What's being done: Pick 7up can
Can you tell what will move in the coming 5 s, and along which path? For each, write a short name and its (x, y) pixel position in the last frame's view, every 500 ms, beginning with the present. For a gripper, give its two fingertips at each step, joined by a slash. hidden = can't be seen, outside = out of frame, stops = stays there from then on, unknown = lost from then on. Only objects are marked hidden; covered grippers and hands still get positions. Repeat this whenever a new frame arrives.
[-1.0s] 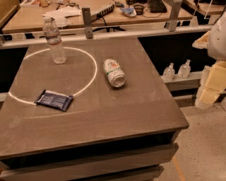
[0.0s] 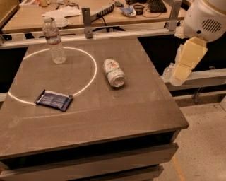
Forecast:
7up can: (114, 73) (114, 73) (114, 73) (114, 73) (114, 73) (114, 73) (114, 73) (115, 73) (115, 73) (118, 66) (121, 53)
robot gripper: (175, 83)/(176, 35) (145, 63)/(168, 33) (134, 57)/(167, 37) (123, 55)/(161, 40) (104, 57)/(147, 45) (95, 63)/(139, 55) (93, 68)/(137, 62) (95, 72)/(134, 68) (104, 78)/(125, 73) (108, 70)/(129, 65) (112, 55)/(133, 52)

